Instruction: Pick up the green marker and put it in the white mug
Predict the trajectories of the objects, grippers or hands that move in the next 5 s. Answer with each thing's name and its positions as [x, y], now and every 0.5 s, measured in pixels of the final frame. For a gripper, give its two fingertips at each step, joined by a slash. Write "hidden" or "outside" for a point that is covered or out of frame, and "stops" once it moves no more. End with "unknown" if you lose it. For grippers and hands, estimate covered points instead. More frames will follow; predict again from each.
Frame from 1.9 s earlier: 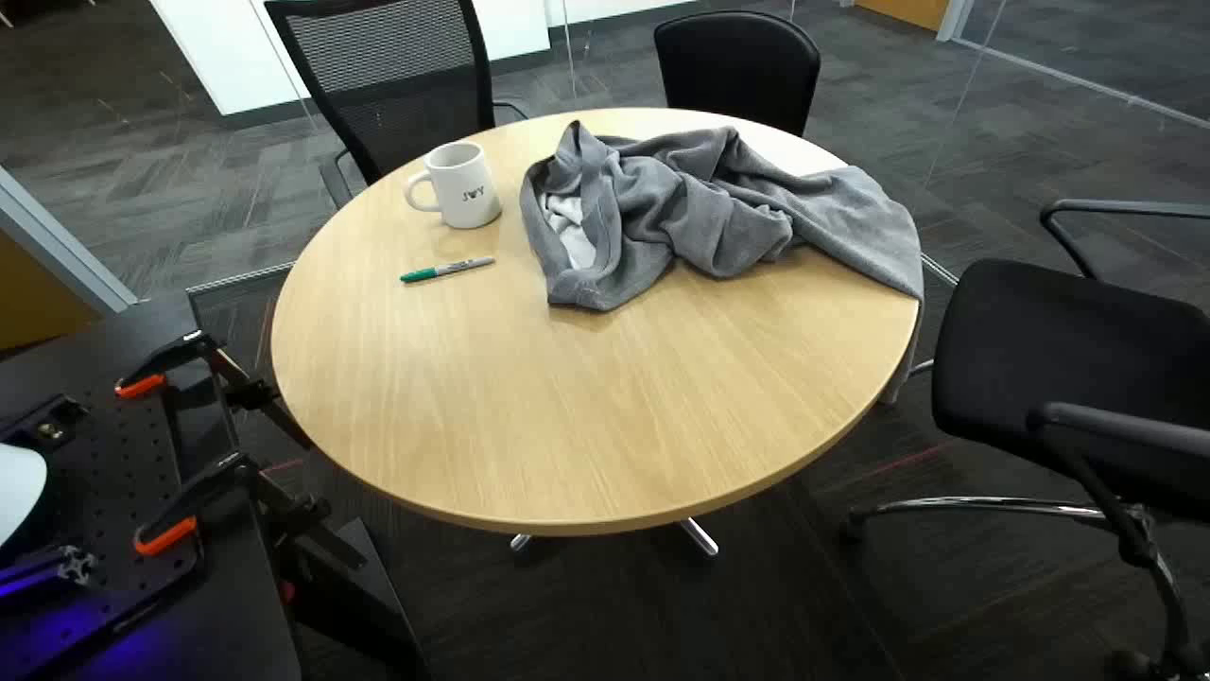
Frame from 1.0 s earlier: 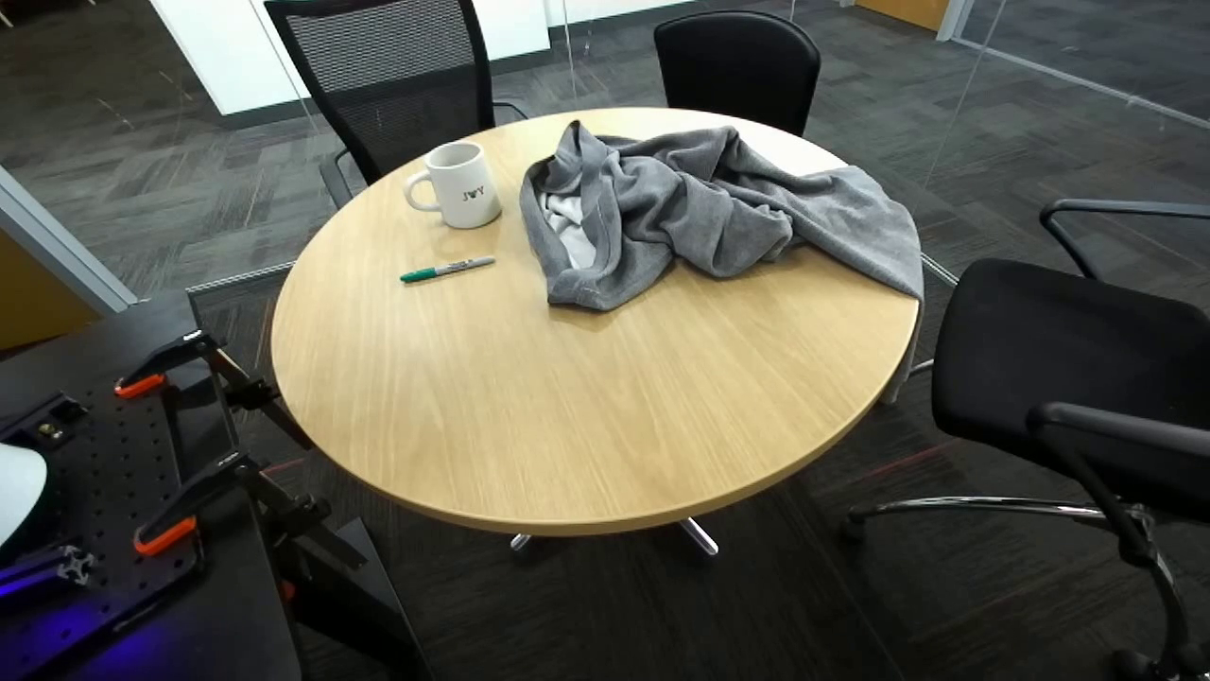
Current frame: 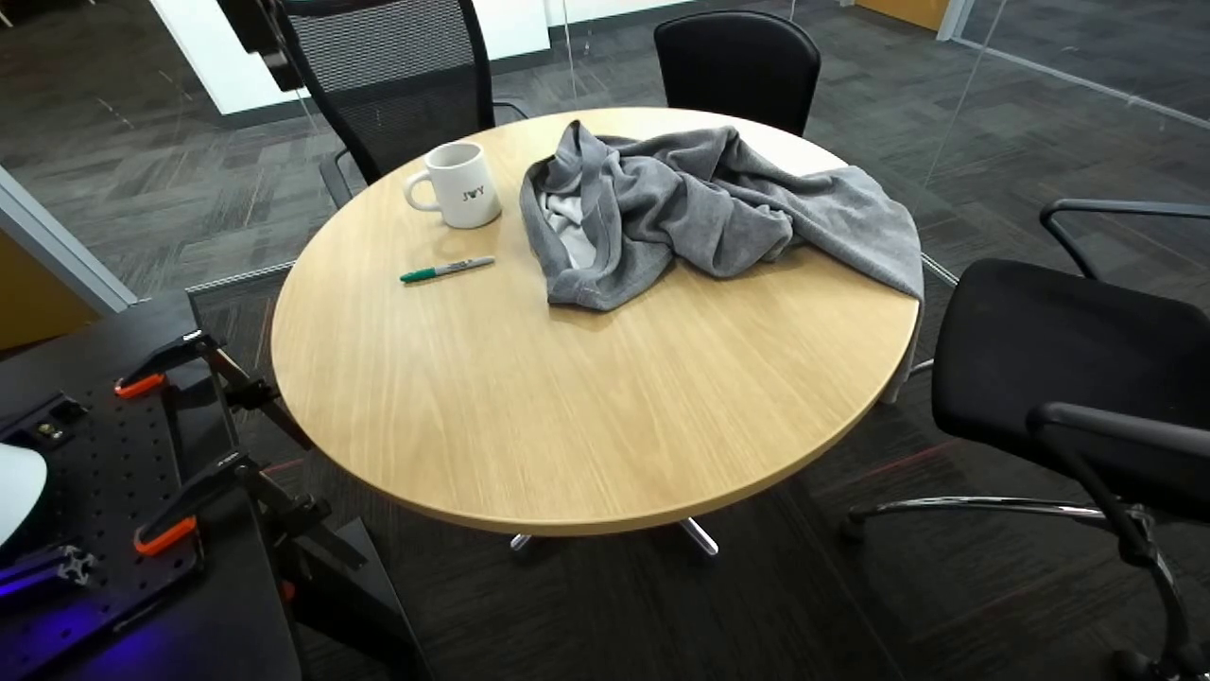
green marker: [448, 269] [448, 269] [448, 269] [448, 269] [448, 269] [448, 269] [448, 269] [448, 269] [448, 268] [450, 264] [452, 244]
gripper: [297, 86]/[291, 45] [353, 149]/[346, 109] [358, 152]/[351, 113] [386, 196]/[379, 156] [416, 223]/[409, 184] [425, 237]/[426, 199] [435, 257]/[436, 221] [437, 280]/[438, 245] [440, 282]/[441, 261] [444, 271]/[444, 266] [448, 251]/[448, 246]

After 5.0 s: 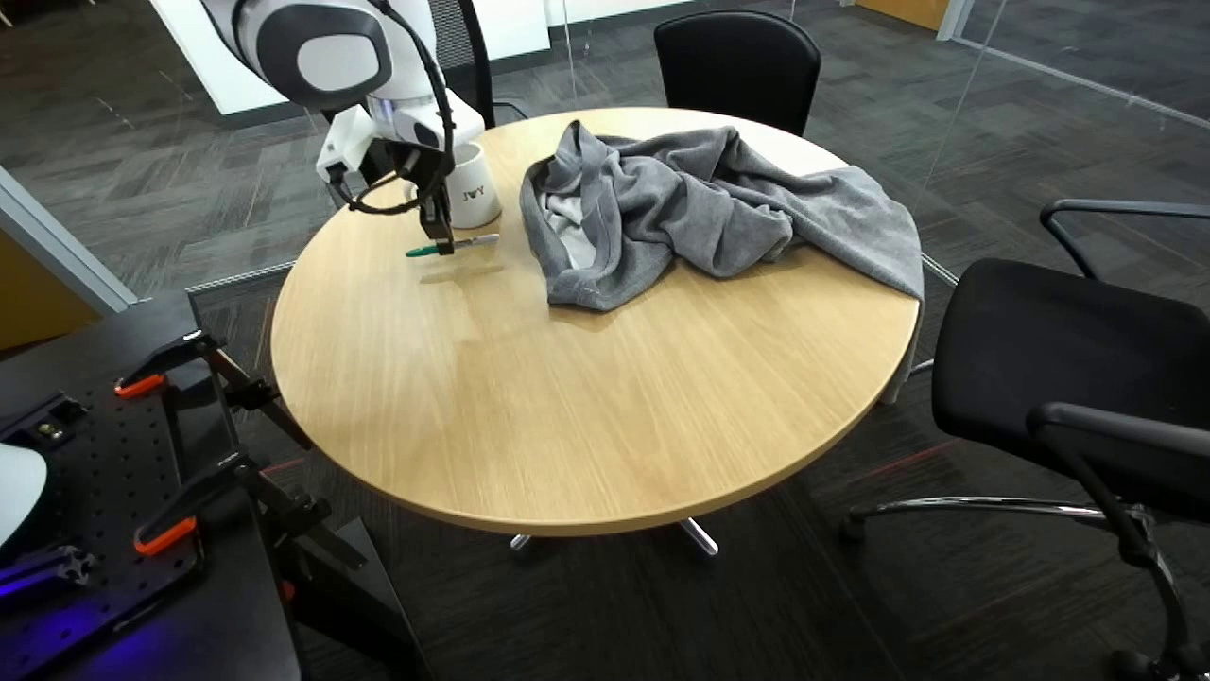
green marker: [452, 244] [428, 190] [403, 114] [411, 104] [420, 98] [428, 97] [430, 94] [433, 91] [442, 94] [450, 96] hidden
gripper: [448, 251]/[448, 246] [424, 198]/[423, 193] [397, 124]/[397, 119] [391, 110]/[391, 106] [423, 107]/[418, 103] [435, 106]/[426, 104] [438, 99]/[428, 97] [437, 94]/[428, 93] [443, 90]/[434, 91] [455, 100]/[446, 102] [455, 115]/[447, 117]

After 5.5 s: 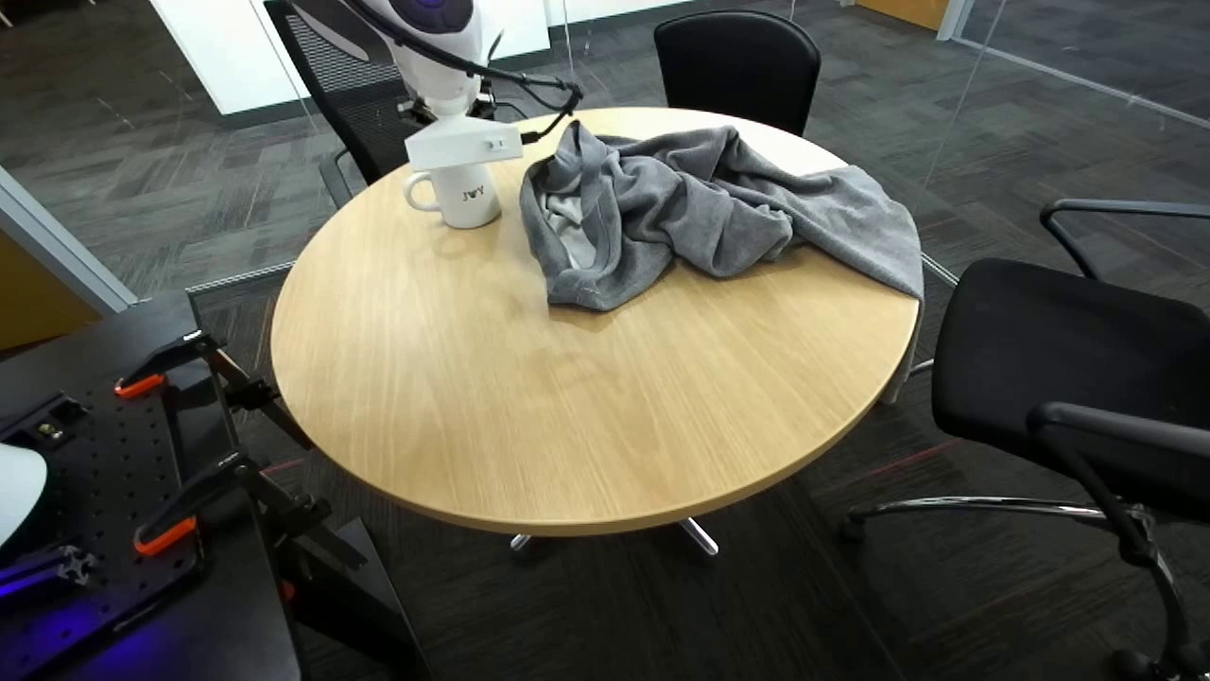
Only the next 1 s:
gripper: [455, 129]/[445, 130] [466, 123]/[425, 130] [452, 72]/[395, 90]

